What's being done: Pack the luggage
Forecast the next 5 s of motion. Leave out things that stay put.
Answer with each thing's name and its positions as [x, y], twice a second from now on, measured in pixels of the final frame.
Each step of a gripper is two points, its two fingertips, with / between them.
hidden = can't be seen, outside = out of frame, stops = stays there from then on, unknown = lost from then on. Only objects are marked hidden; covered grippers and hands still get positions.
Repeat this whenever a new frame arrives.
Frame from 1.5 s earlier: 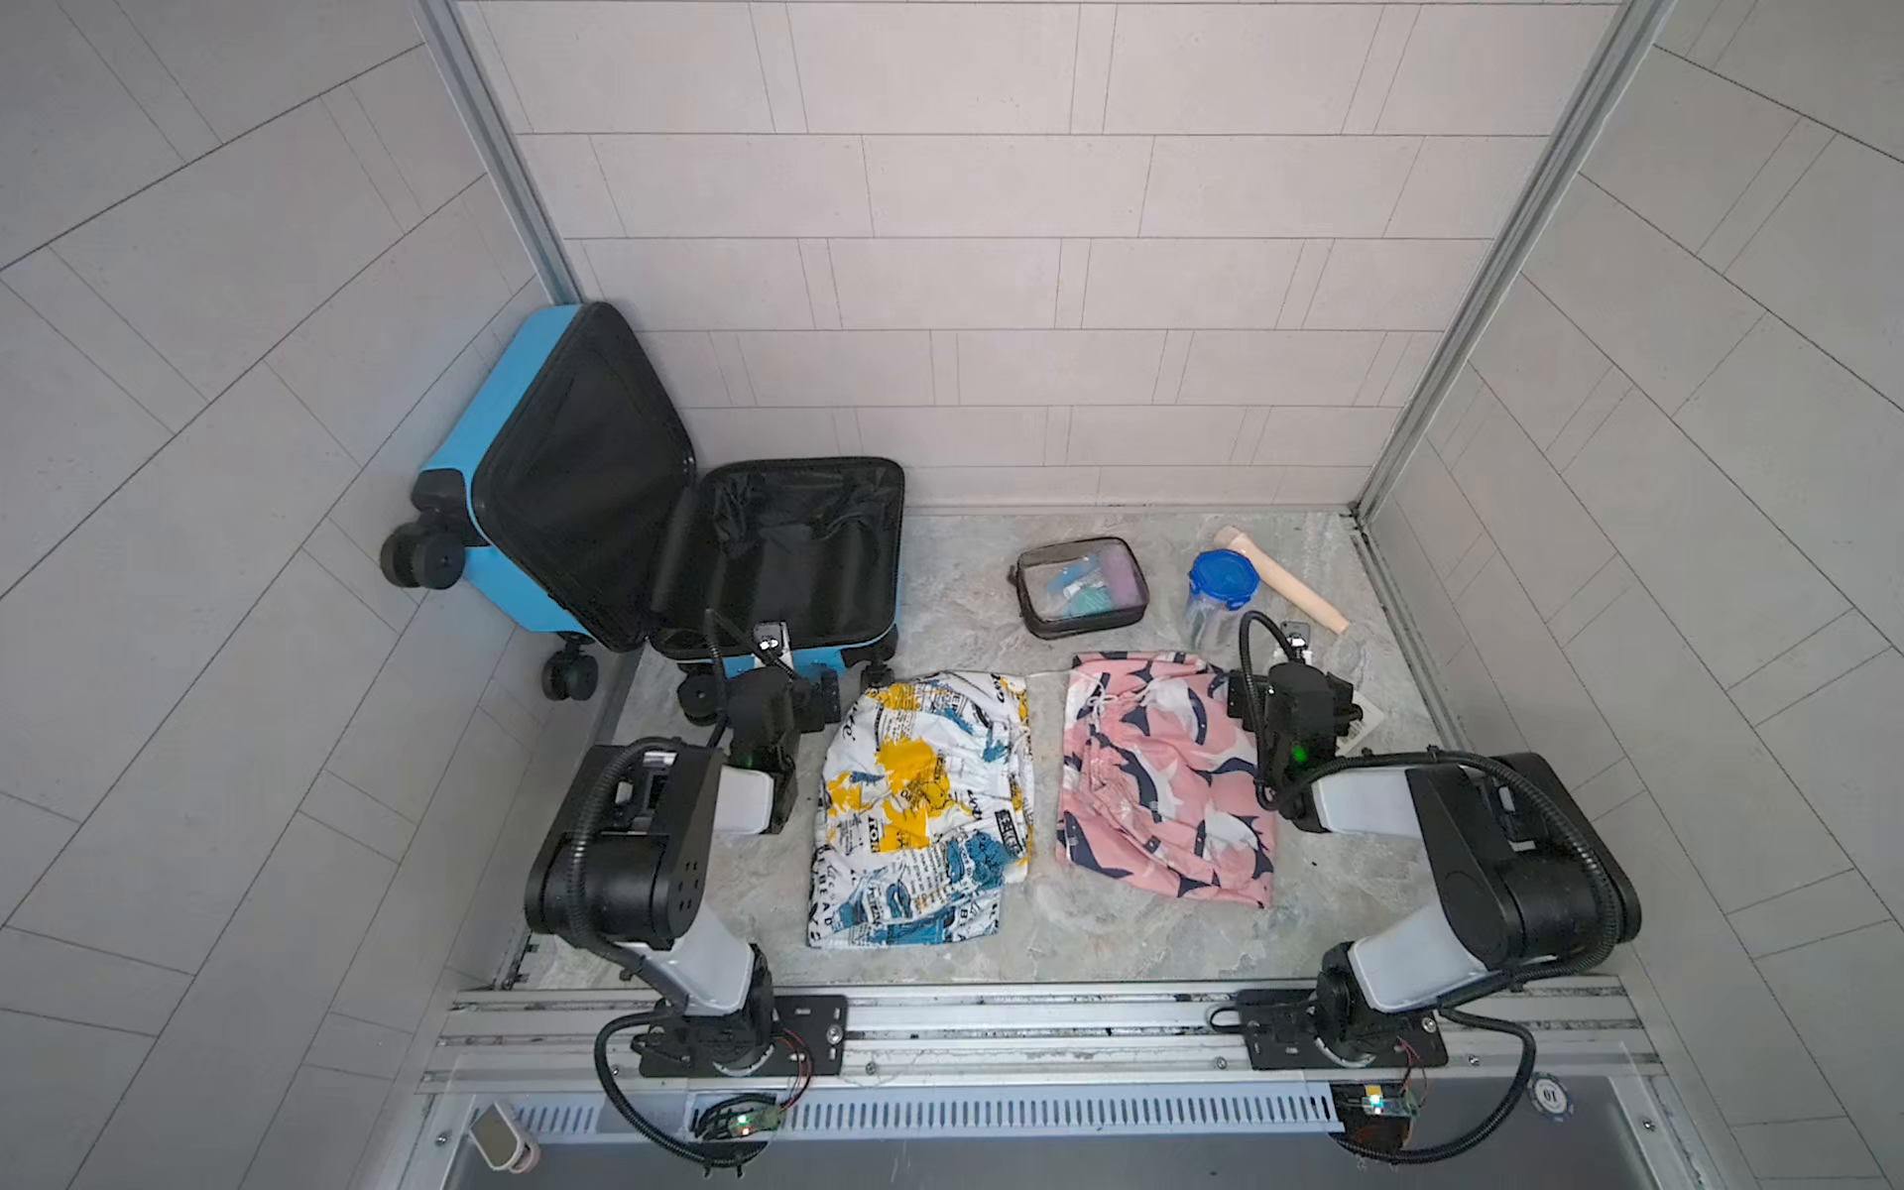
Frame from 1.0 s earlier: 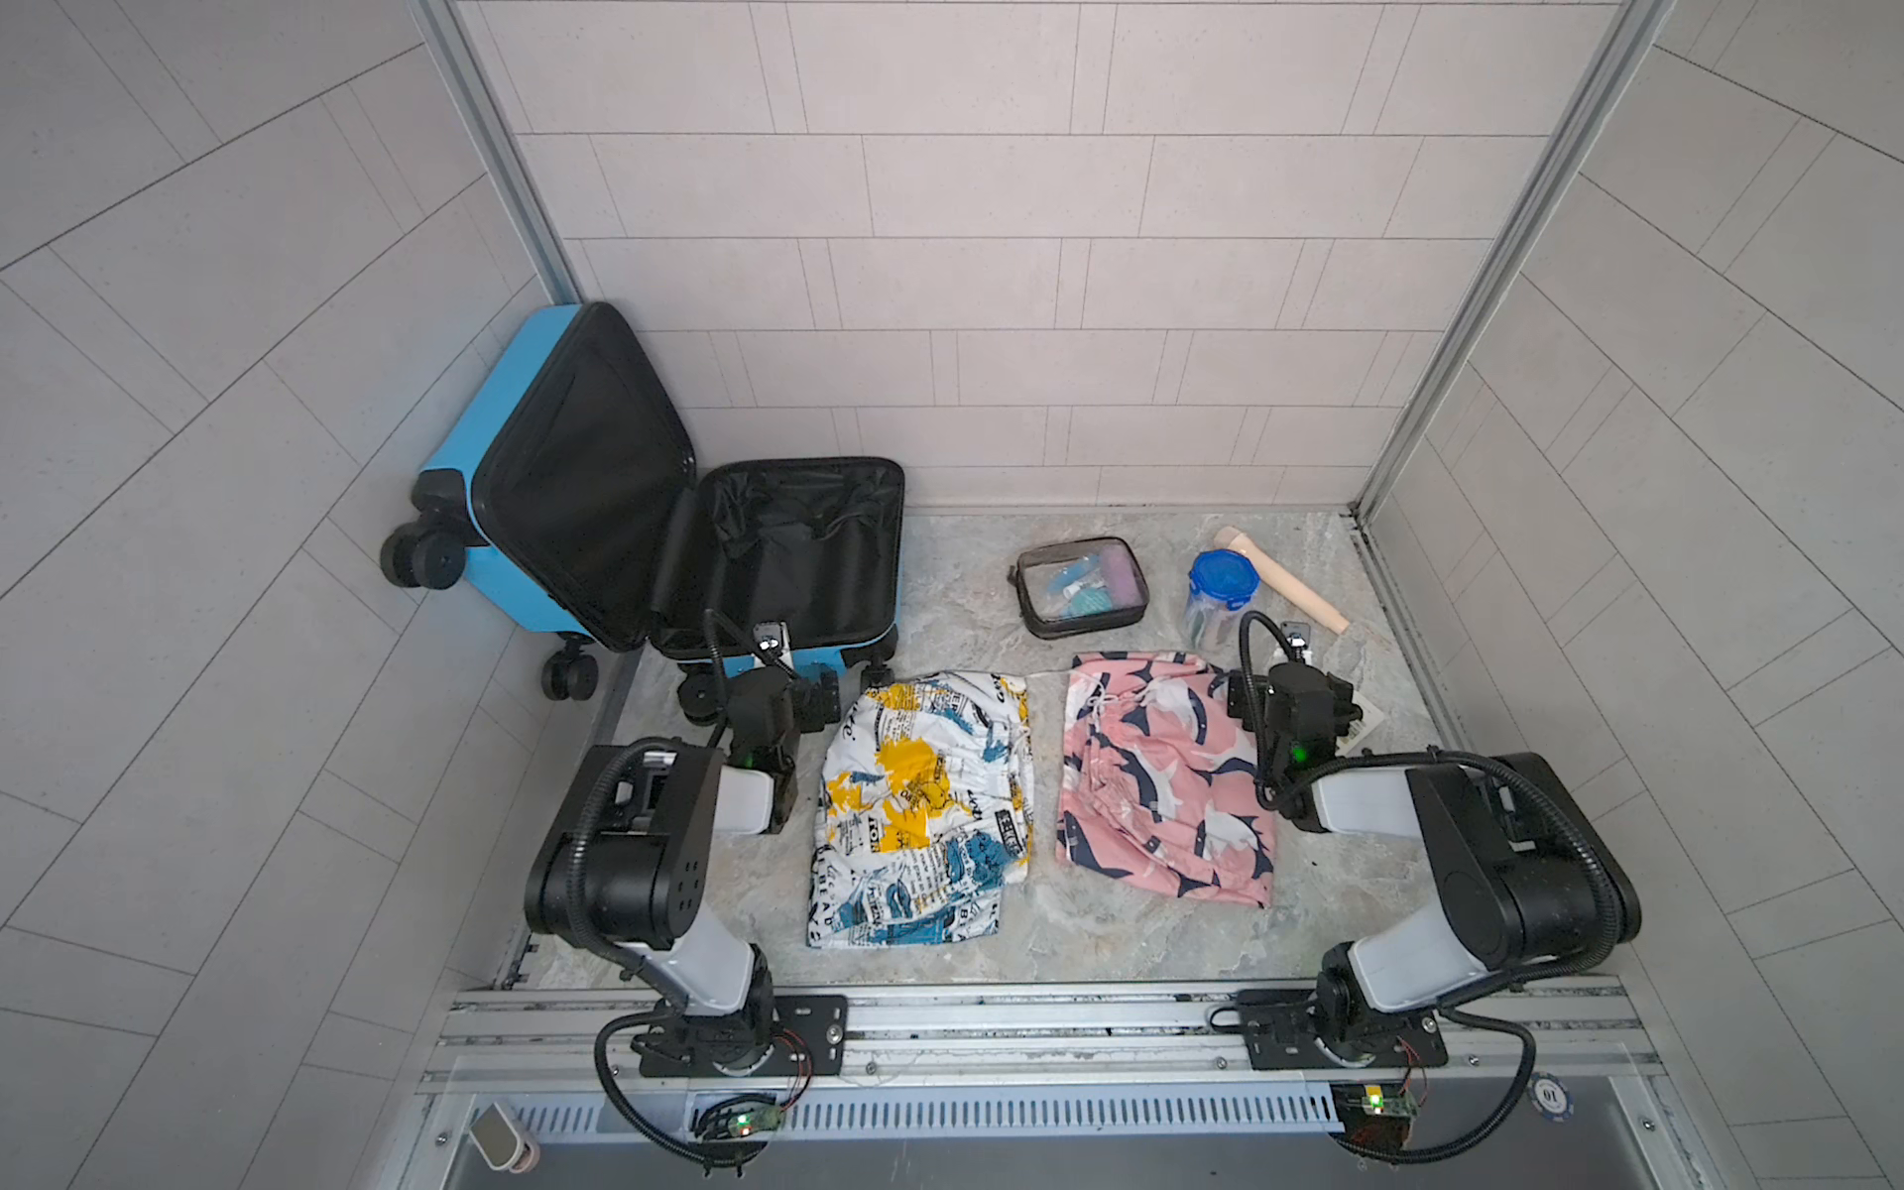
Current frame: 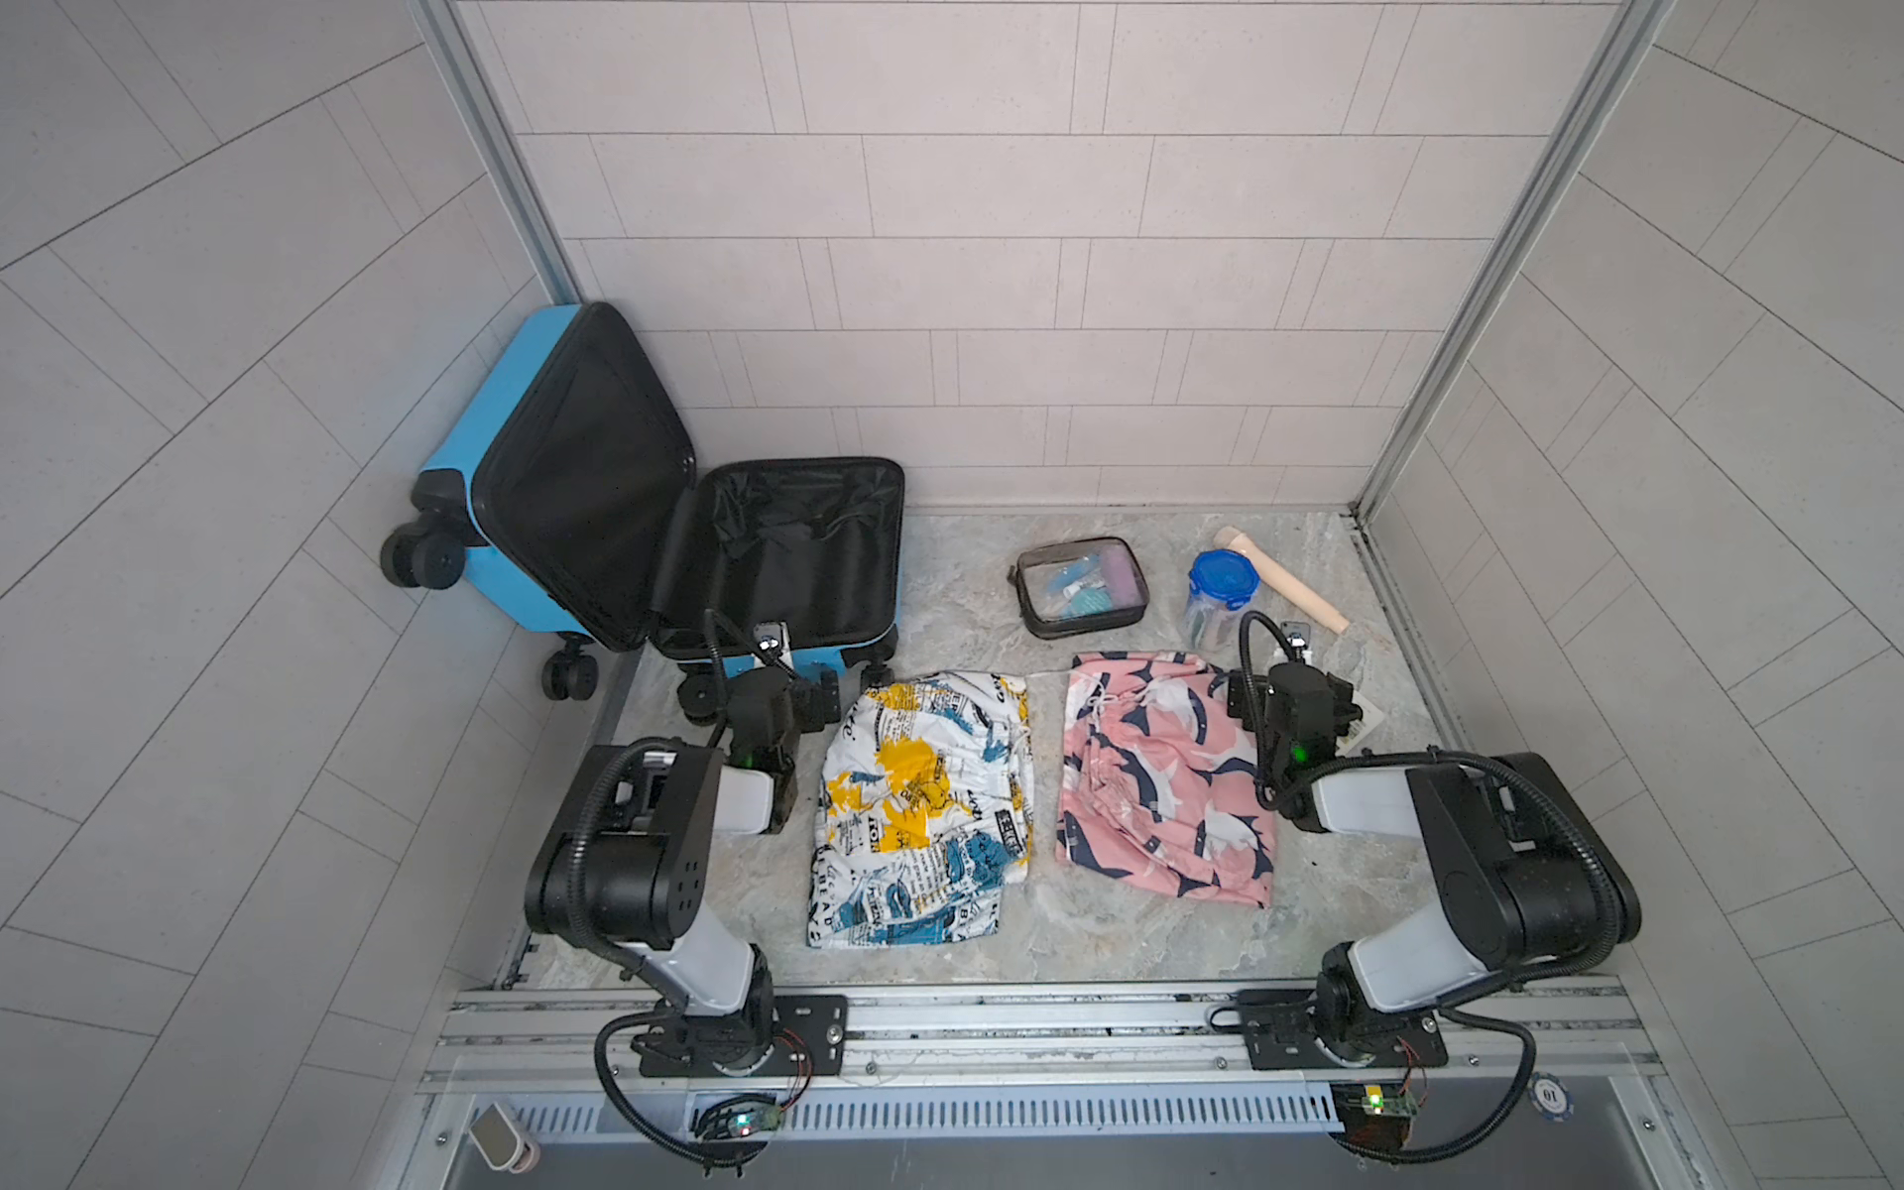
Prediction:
white, yellow and blue printed garment: [922, 809] [922, 809] [922, 809] [922, 809] [922, 809] [922, 809] [921, 809] [919, 809] [915, 809] [905, 737] [895, 638]
left gripper: [717, 687]/[827, 687] [713, 670]/[822, 674] [710, 653]/[817, 660] [740, 648]/[818, 671] [797, 708]/[836, 745] [823, 754]/[848, 791] [834, 756]/[858, 790] [846, 758]/[867, 789] [879, 770]/[887, 786] [894, 697]/[897, 709] [900, 592]/[903, 604]
right gripper: [1238, 687]/[1348, 699] [1254, 675]/[1365, 692] [1270, 662]/[1382, 684] [1280, 664]/[1365, 660] [1193, 702]/[1228, 663] [1067, 744]/[1079, 700] [1019, 759]/[1030, 717] [971, 773]/[982, 734] [965, 774]/[968, 756] [951, 703]/[951, 692] [929, 608]/[929, 596]

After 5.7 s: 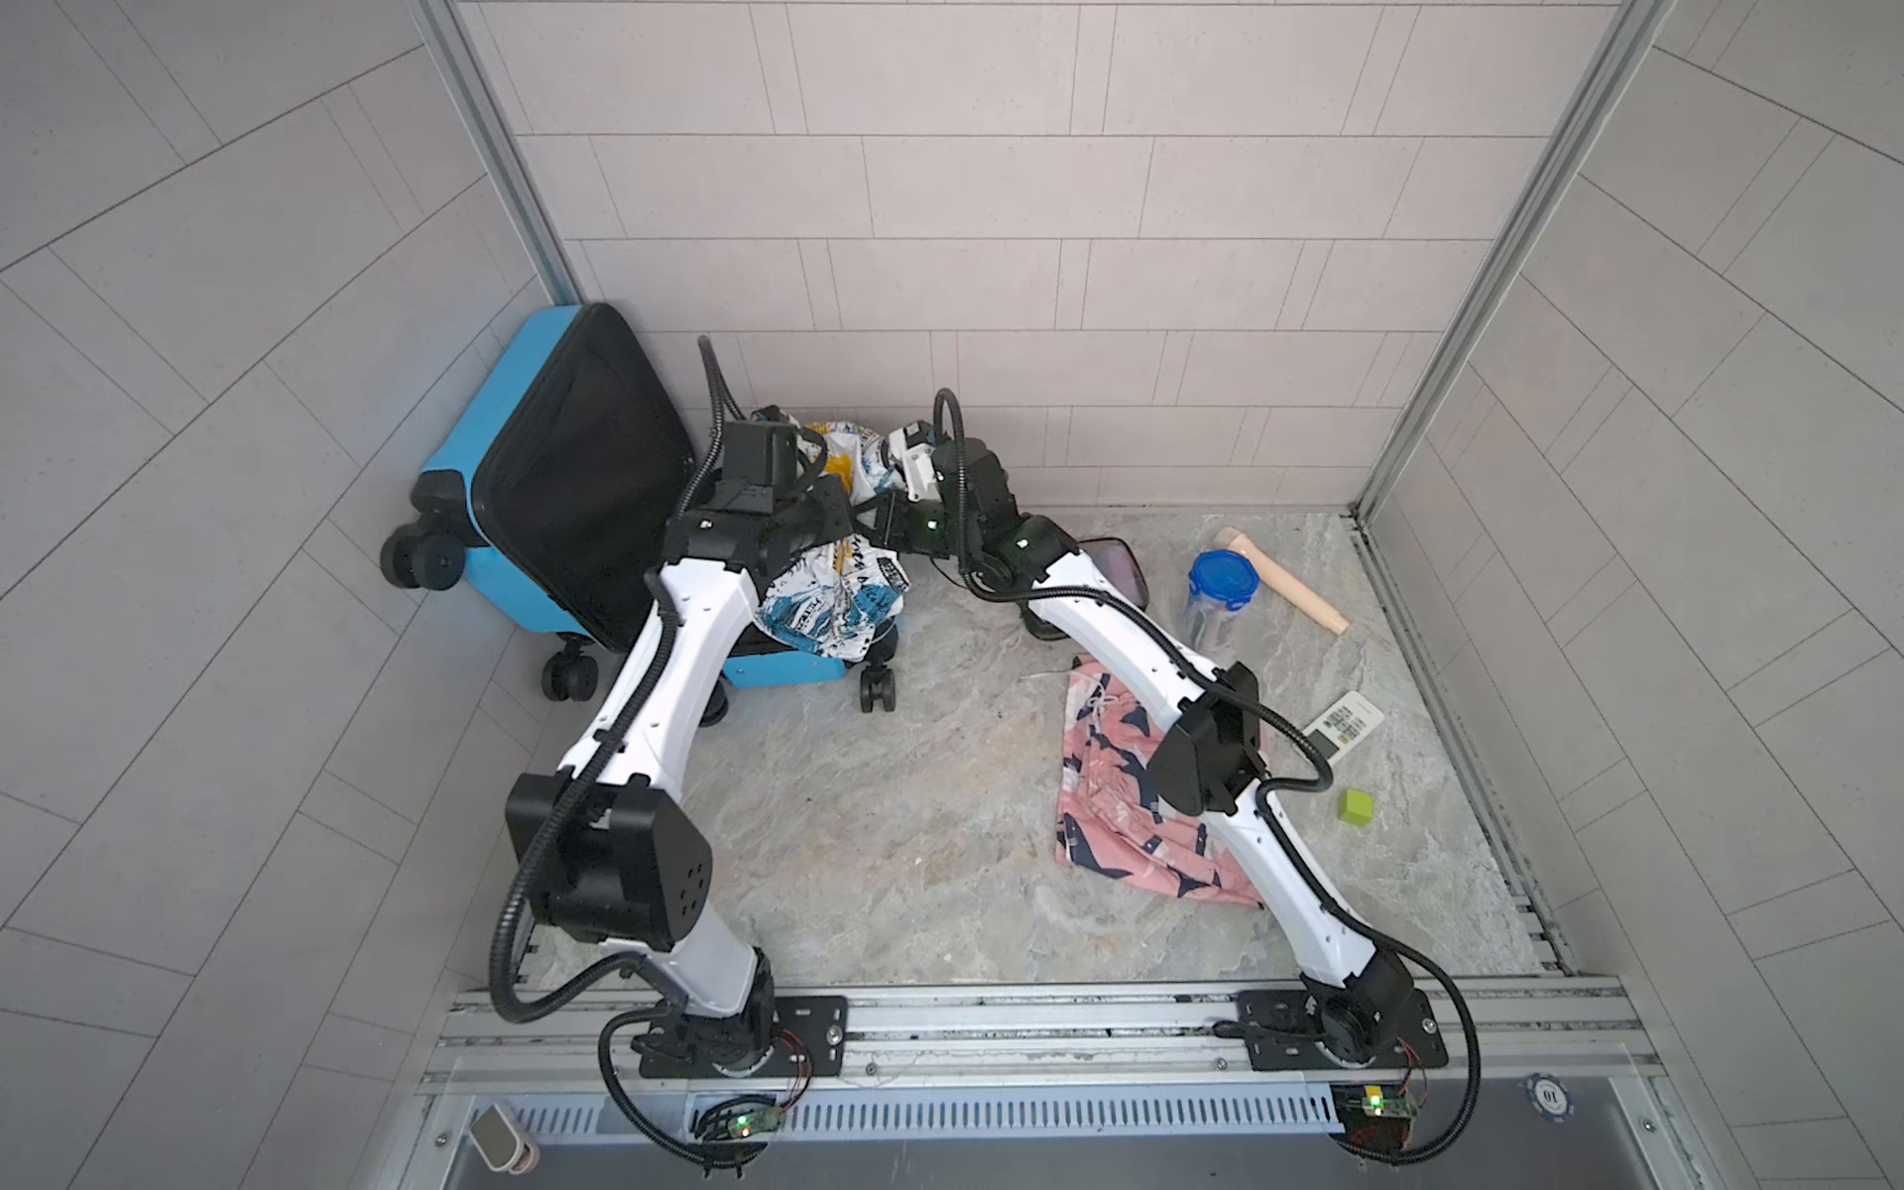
pink and navy patterned garment: [1166, 776] [1166, 776] [1166, 776] [1166, 776] [1166, 776] [1166, 776] [1166, 776] [1162, 776] [1103, 781] [1085, 781] [1087, 778]
left gripper: [839, 503]/[842, 515] [823, 489]/[828, 501] [801, 513]/[807, 525] [769, 515]/[786, 546] [738, 492]/[767, 540] [785, 549]/[811, 596] [896, 663]/[915, 710] [936, 752]/[954, 798] [923, 778]/[943, 822] [948, 789]/[966, 828] [992, 801]/[1006, 833]
right gripper: [863, 524]/[863, 512] [856, 526]/[856, 514] [859, 536]/[859, 524] [869, 529]/[872, 501] [894, 524]/[896, 479] [980, 602]/[981, 555] [1111, 745]/[1113, 697] [1128, 813]/[1131, 785] [1041, 815]/[1044, 799] [1060, 789]/[1063, 765] [1125, 756]/[1128, 720]

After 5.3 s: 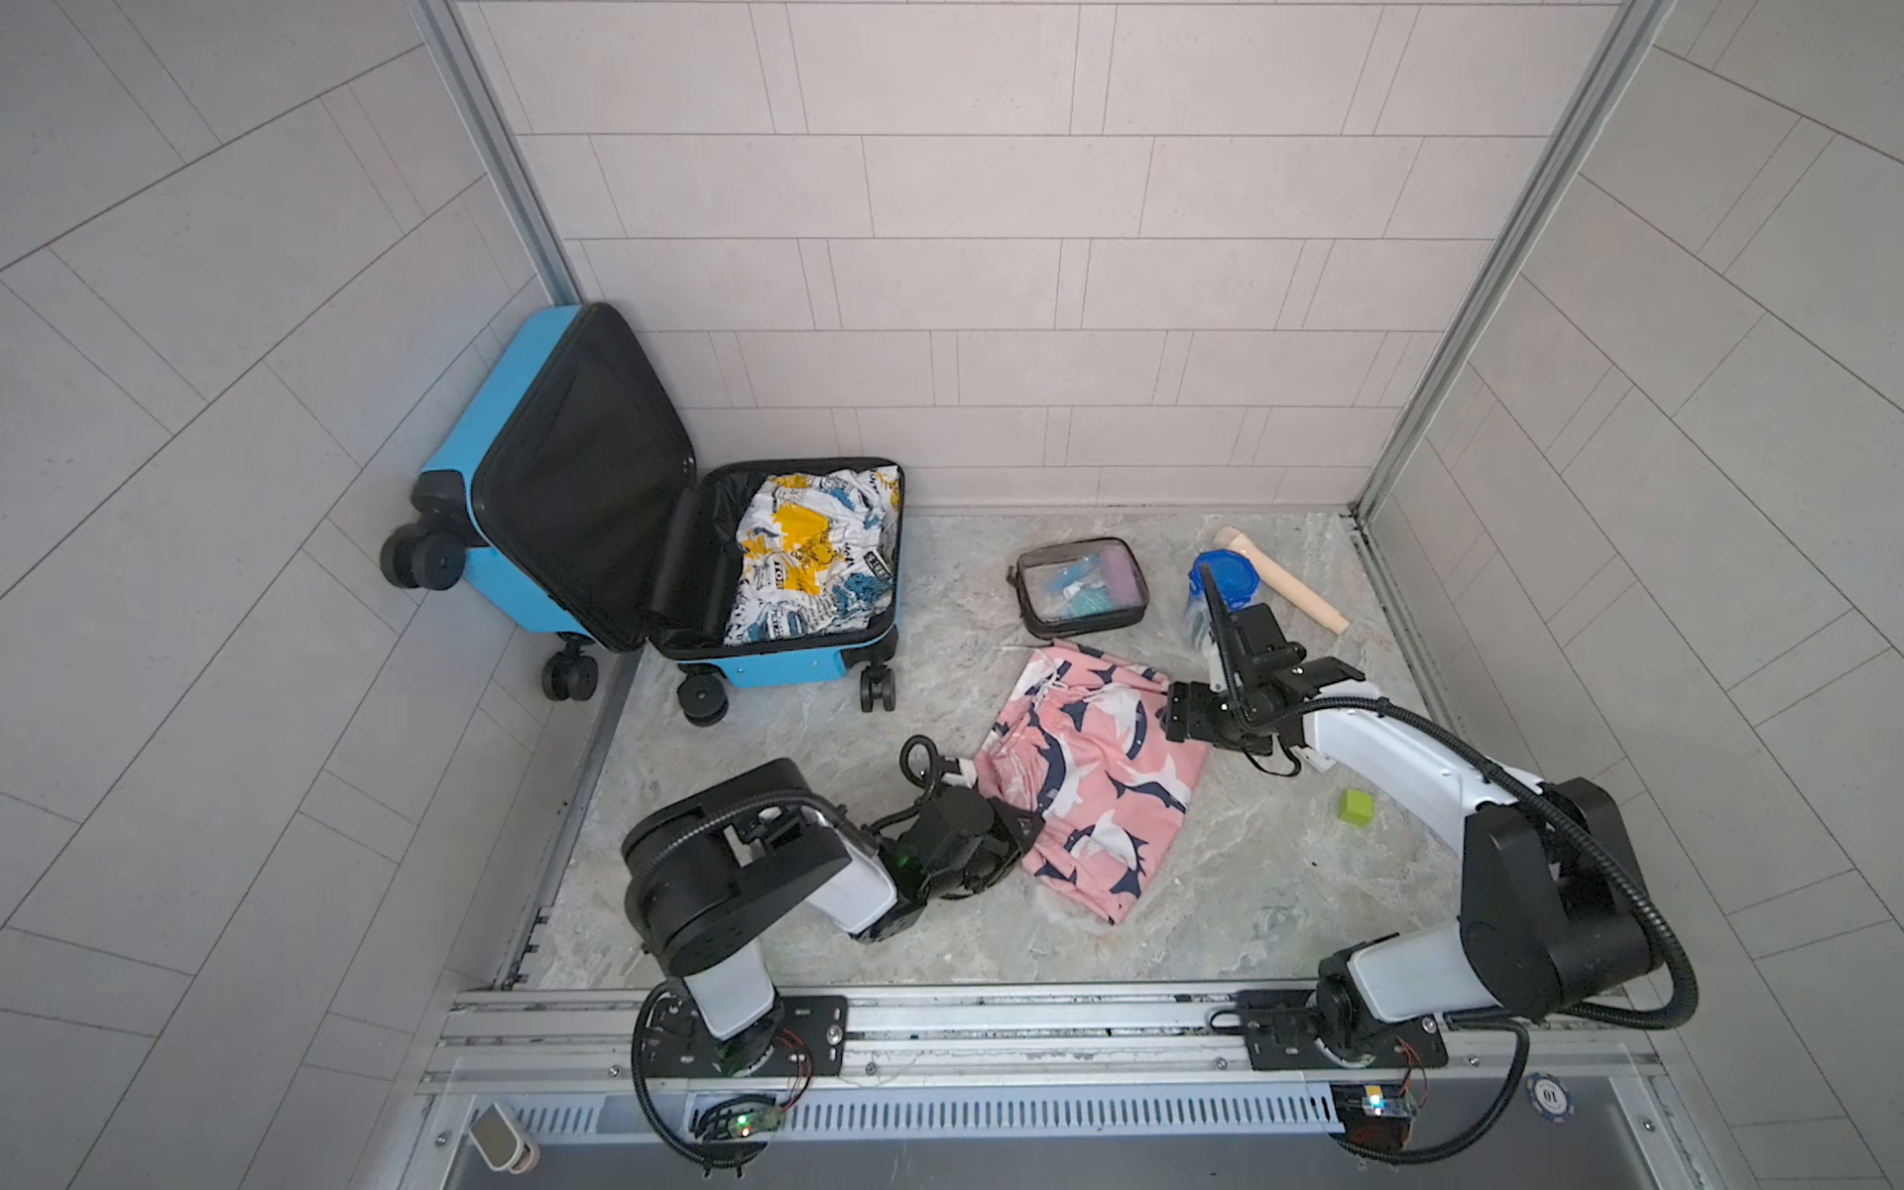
pink and navy patterned garment: [1089, 776] [1072, 774] [1026, 768] [1017, 768] [1014, 768] [1009, 782] [997, 806] [997, 806] [998, 805] [984, 779] [927, 675]
left gripper: [1020, 809]/[1032, 836] [1008, 801]/[1013, 817] [955, 785]/[958, 797] [919, 771]/[943, 815] [928, 773]/[949, 812] [940, 788]/[946, 800] [907, 776]/[916, 794] [893, 776]/[913, 815] [907, 773]/[925, 806] [901, 772]/[907, 784] [874, 663]/[877, 674]
right gripper: [1169, 735]/[1172, 690] [1161, 735]/[1166, 690] [1136, 732]/[1148, 687] [1092, 723]/[1101, 678] [1086, 714]/[1092, 678] [1095, 753]/[1095, 738] [1077, 824]/[1083, 797] [1092, 773]/[1098, 729] [1071, 772]/[1078, 737] [1047, 738]/[1047, 726] [975, 651]/[975, 639]

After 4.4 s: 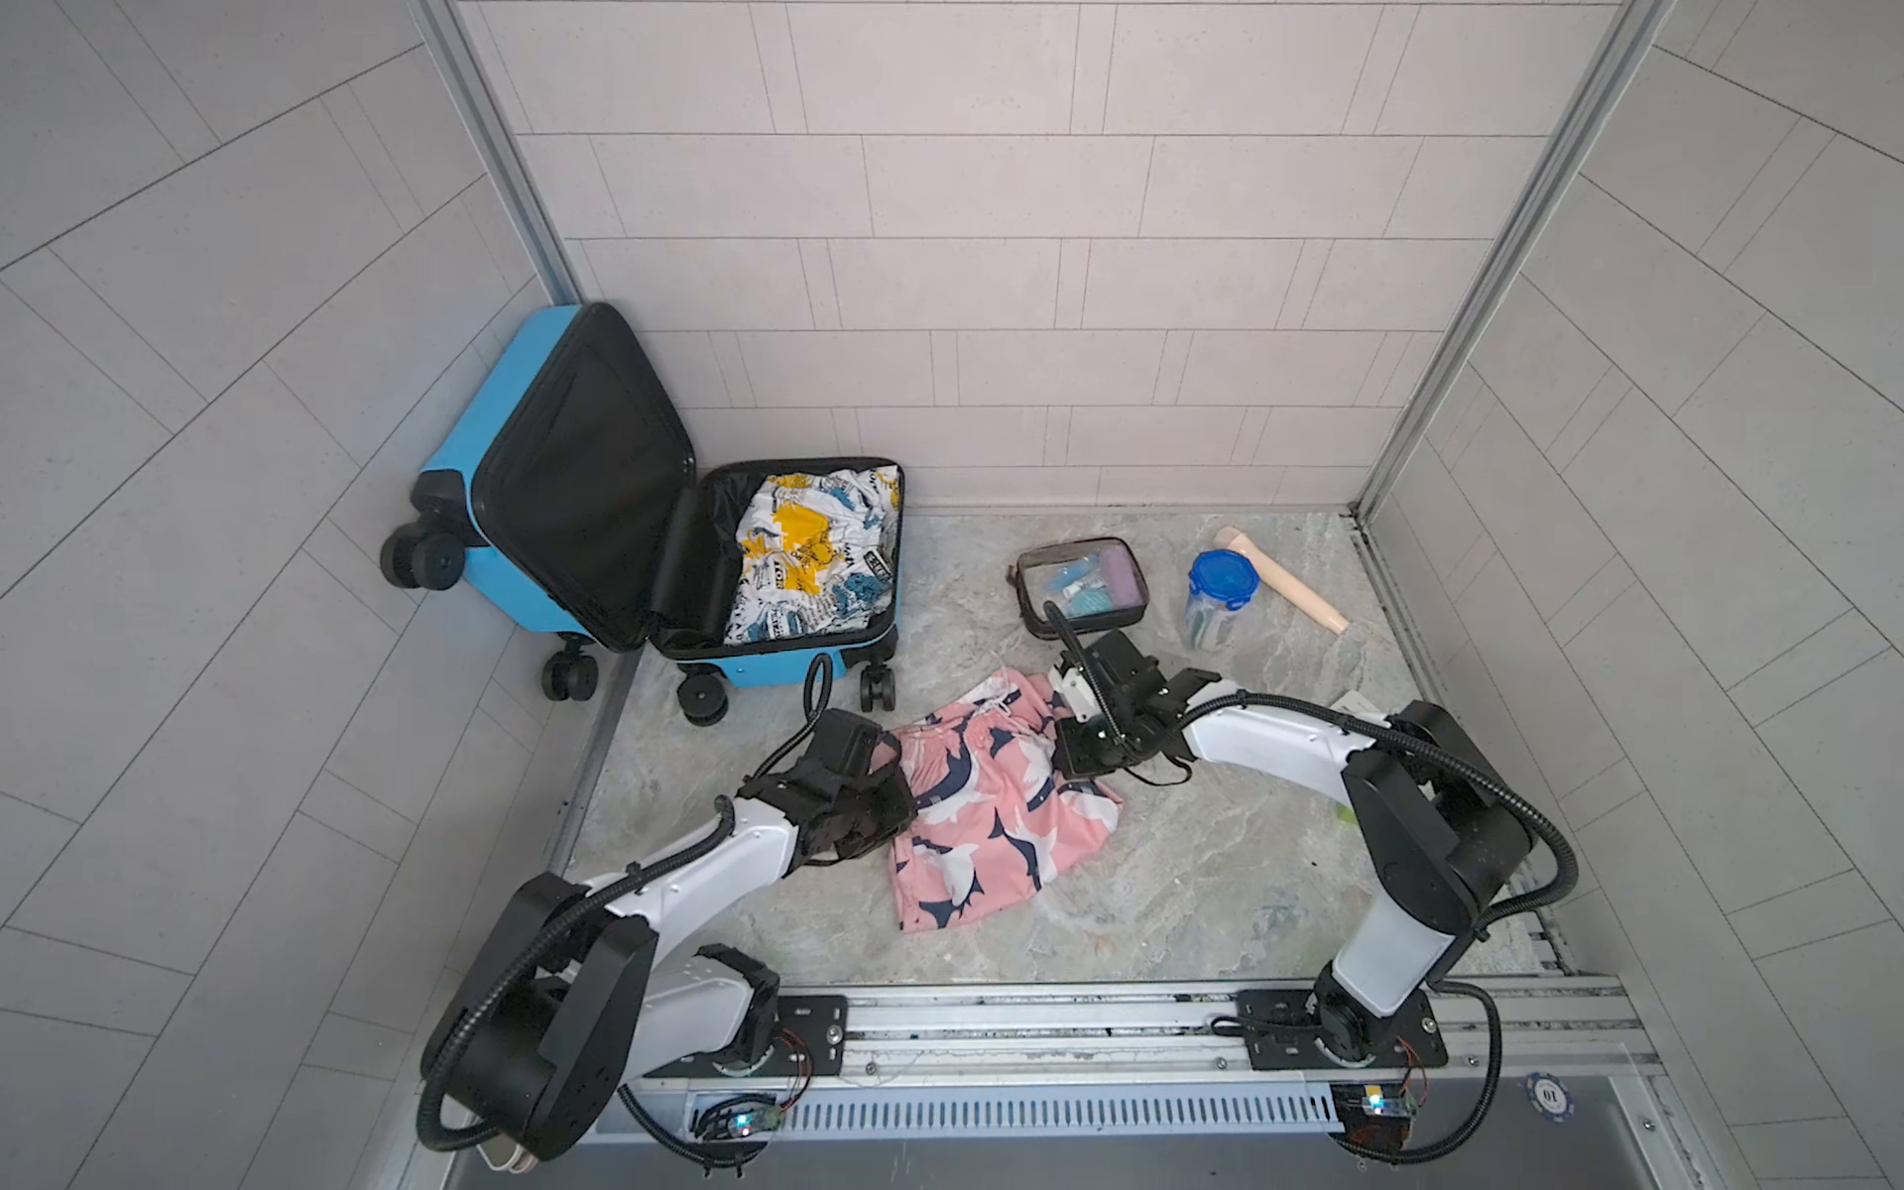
pink and navy patterned garment: [994, 800] [946, 696] [848, 592] [797, 550] [798, 533] [805, 544] [799, 554] stops
left gripper: [904, 794]/[910, 806] [890, 684]/[893, 696] [811, 576]/[816, 588] [765, 526]/[771, 538] [754, 508]/[760, 520] [753, 520]/[759, 532] [754, 511]/[775, 545] [794, 525]/[809, 562] [835, 539]/[843, 579] [853, 546]/[860, 588] [831, 501]/[850, 546]
right gripper: [1059, 756]/[1059, 744] [997, 669]/[997, 657] [890, 576]/[890, 564] [835, 538]/[835, 527] [843, 534]/[843, 522] [857, 548]/[857, 536] [892, 569]/[893, 534] [989, 577]/[991, 538] [1086, 586]/[1088, 543] [1142, 585]/[1144, 539] [1154, 585]/[1154, 539]

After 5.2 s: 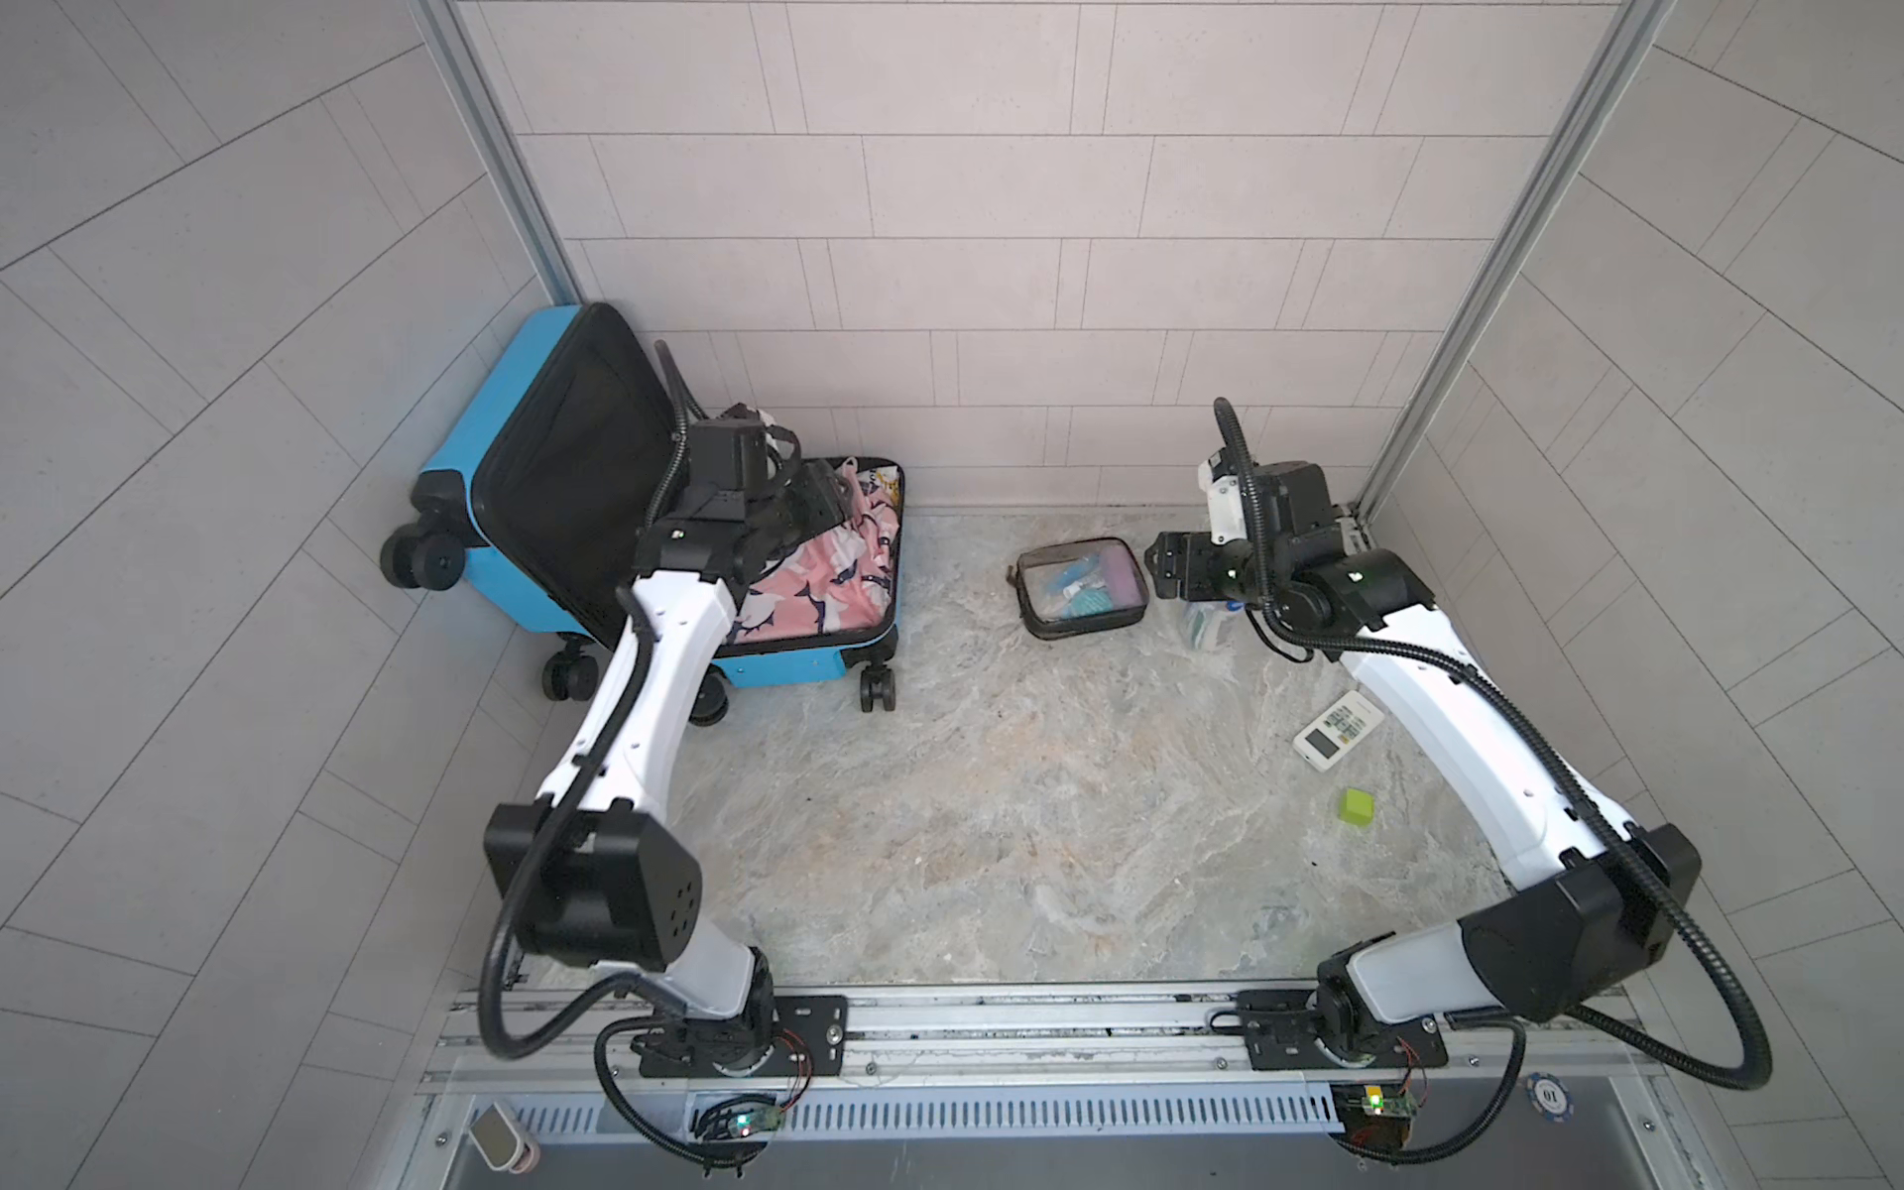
clear toiletry pouch with black trim: [1077, 586] [1077, 586] [1077, 586] [1077, 586] [1077, 587] [1076, 604] [1065, 684] [1043, 732] stops
left gripper: [815, 470]/[842, 518] [816, 633]/[843, 675] [809, 720]/[836, 762] [815, 747]/[842, 785] [816, 745]/[845, 784] [819, 734]/[849, 773] [829, 729]/[856, 768] [855, 735]/[881, 773] [933, 743]/[953, 781] [983, 732]/[998, 765] [988, 740]/[995, 759]
right gripper: [1154, 586]/[1154, 541] [1053, 605]/[1050, 565] [1000, 616]/[997, 580] [997, 627]/[1003, 594] [1003, 623]/[1009, 606] [1004, 644]/[1010, 632] [1006, 721]/[1012, 708] [1004, 759]/[1007, 735] [1083, 700]/[1077, 657] [1094, 709]/[1089, 672] [1098, 719]/[1096, 697]

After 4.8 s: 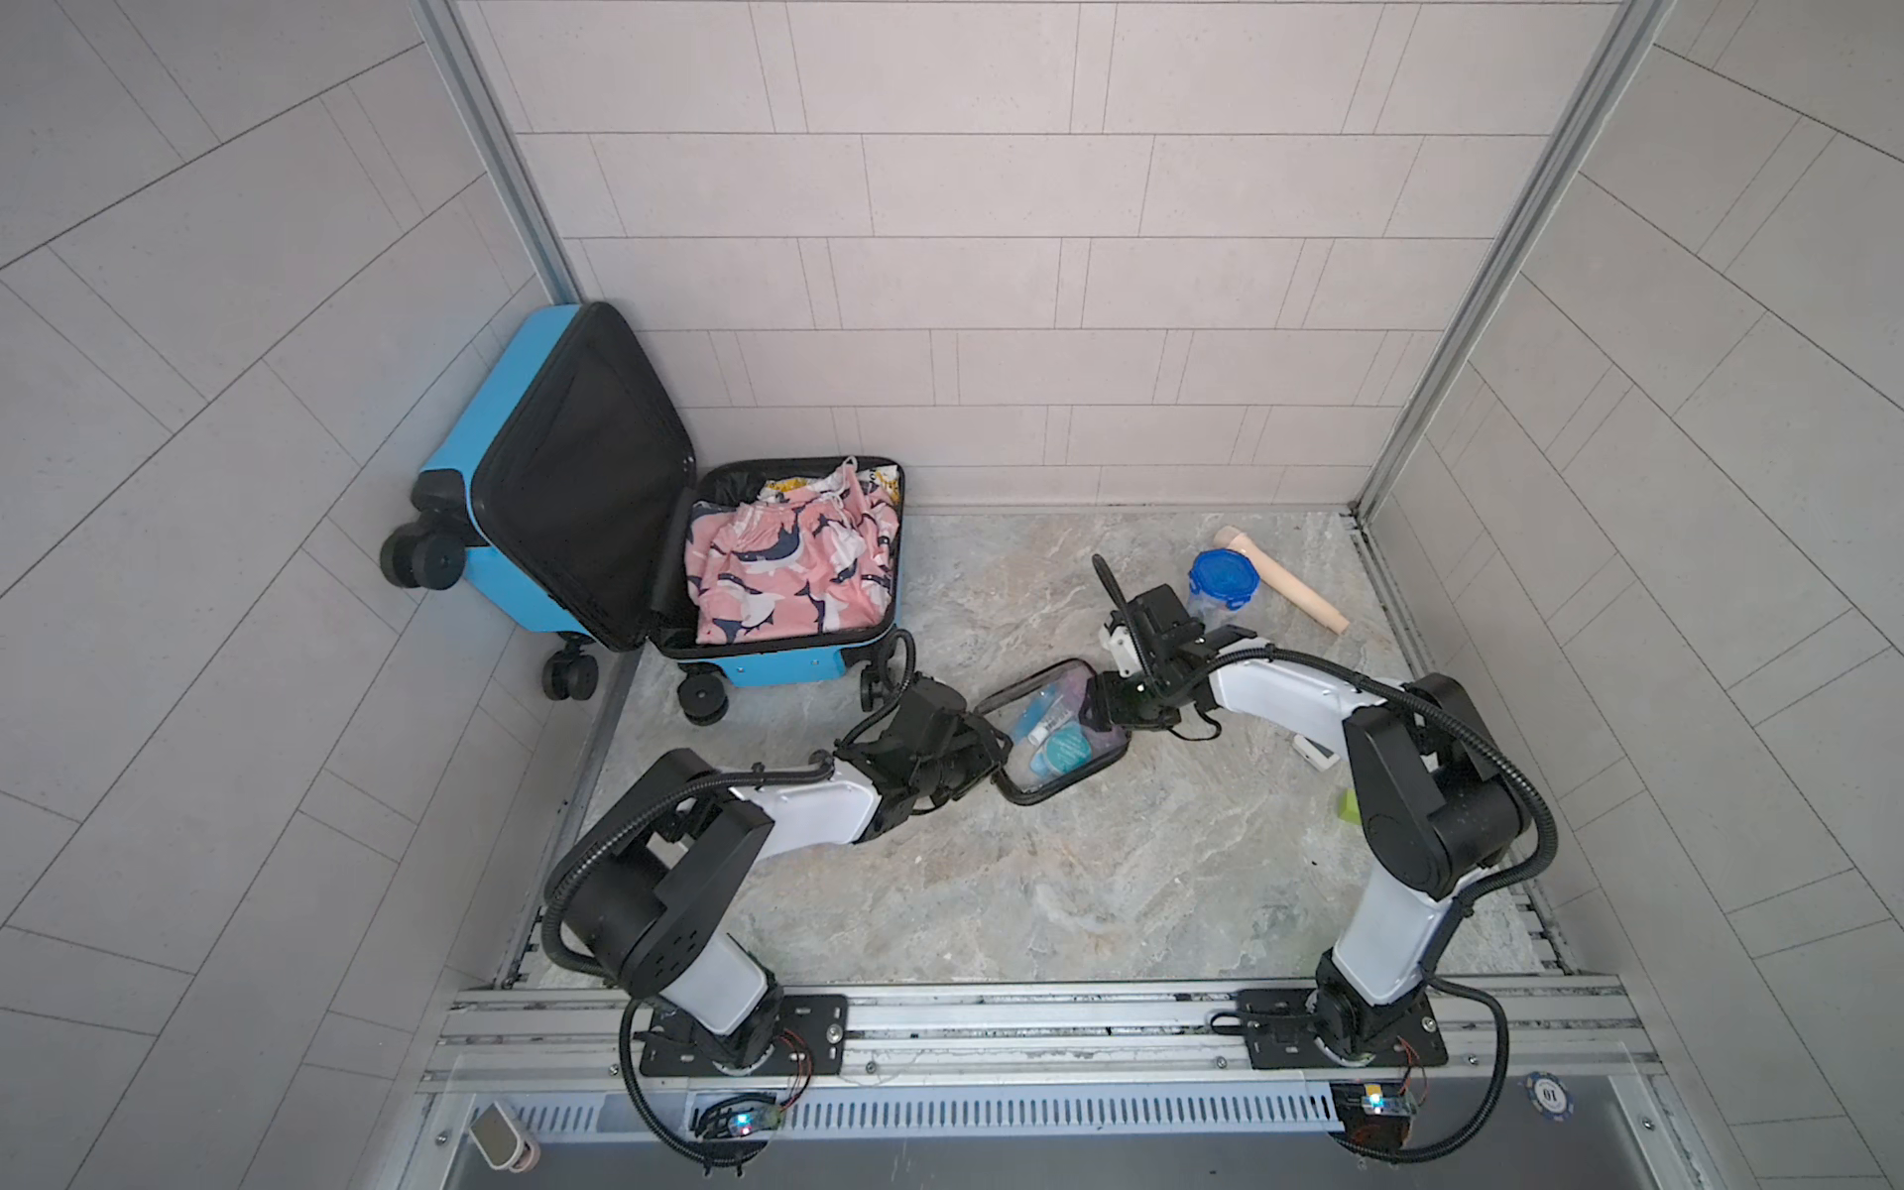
clear toiletry pouch with black trim: [1050, 732] [1041, 738] [959, 644] [848, 577] [797, 571] [791, 568] [803, 589] stops
left gripper: [991, 738]/[1000, 762] [985, 744]/[988, 756] [905, 652]/[908, 664] [809, 586]/[812, 598] [762, 568]/[765, 580] [756, 574]/[759, 586] [753, 547]/[771, 583] [750, 530]/[773, 568] [845, 556]/[851, 595] [867, 571]/[874, 605] [917, 582]/[928, 627]
right gripper: [1098, 717]/[1095, 687] [1098, 723]/[1098, 711] [1023, 641]/[1023, 629] [913, 577]/[913, 565] [857, 580]/[857, 568] [839, 565]/[839, 553] [854, 586]/[851, 541] [913, 556]/[907, 509] [1098, 628]/[1089, 580] [1213, 622]/[1210, 567] [1209, 593]/[1209, 546]

